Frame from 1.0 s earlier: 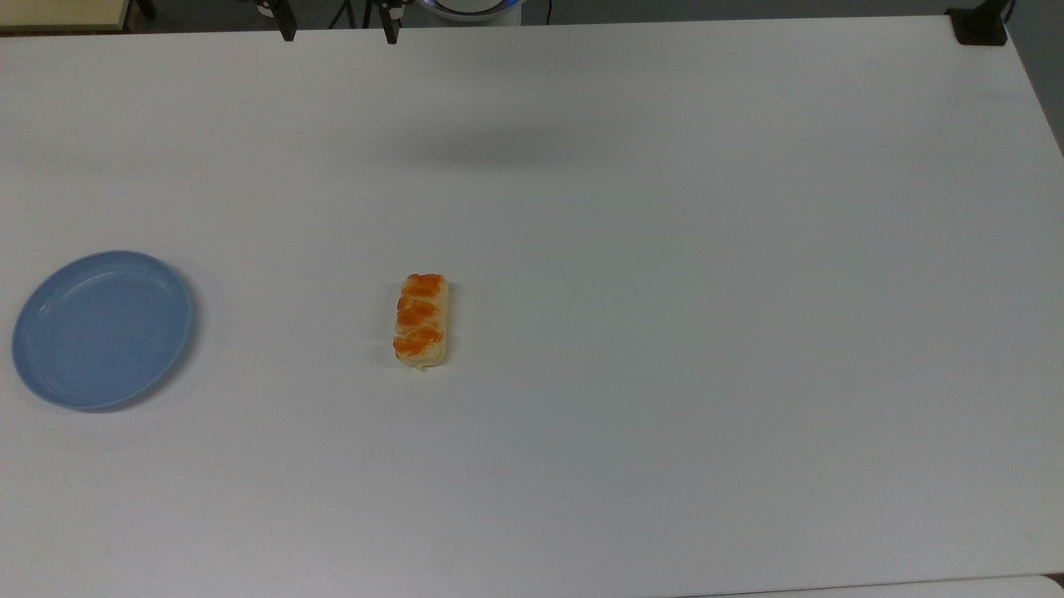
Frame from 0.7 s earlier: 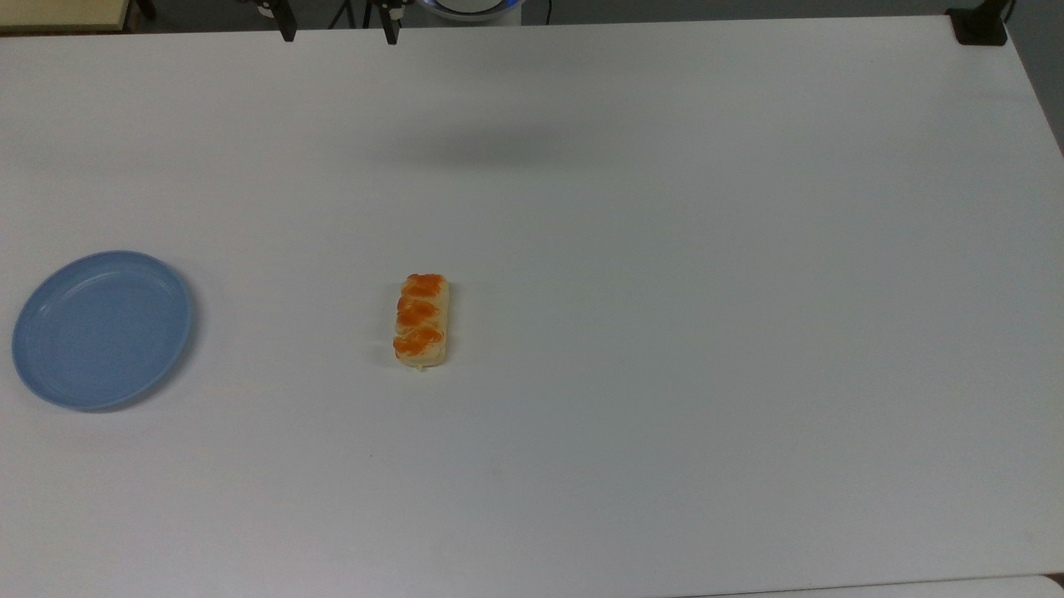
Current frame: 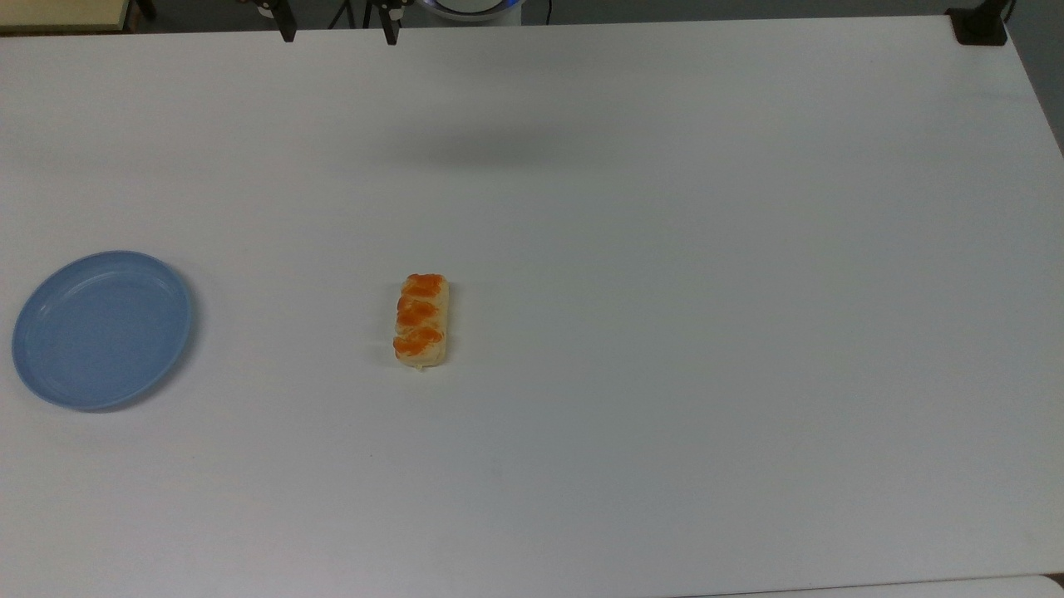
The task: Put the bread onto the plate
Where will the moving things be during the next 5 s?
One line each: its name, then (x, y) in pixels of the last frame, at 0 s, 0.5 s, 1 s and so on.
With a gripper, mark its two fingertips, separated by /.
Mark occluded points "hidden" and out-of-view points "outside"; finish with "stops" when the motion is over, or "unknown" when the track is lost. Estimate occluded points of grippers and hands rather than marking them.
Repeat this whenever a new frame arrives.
golden bread roll: (422, 321) (422, 321) (422, 321) (422, 321) (422, 321) (422, 321) (422, 321) (413, 325) (296, 290) (131, 270) (104, 300)
black robot gripper: (289, 40)/(392, 42) (289, 42)/(392, 43) (281, 51)/(387, 42) (295, 110)/(396, 103) (335, 188)/(426, 194) (350, 247)/(438, 253) (387, 302)/(464, 311) (400, 314)/(434, 319) (283, 276)/(322, 284) (116, 255)/(161, 266) (88, 287)/(131, 299)

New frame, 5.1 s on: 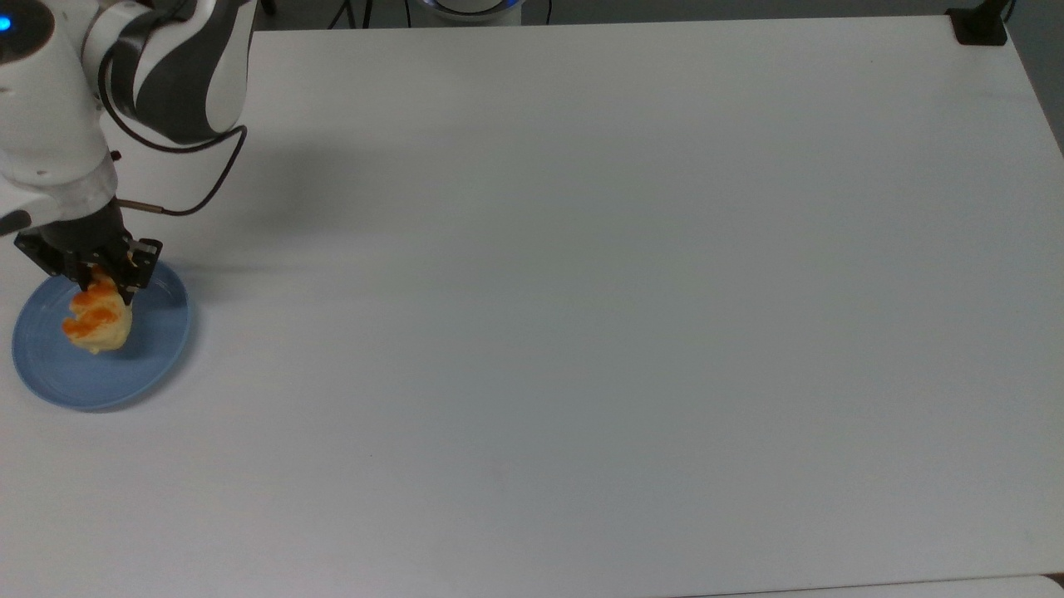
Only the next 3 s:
golden bread roll: (101, 304) (109, 321) (117, 324) stops
black robot gripper: (85, 291)/(128, 302) (88, 308)/(137, 319) (50, 296)/(134, 309) (66, 159)/(153, 183) (167, 40)/(256, 70) (260, 32)/(358, 53) (279, 43)/(382, 55)

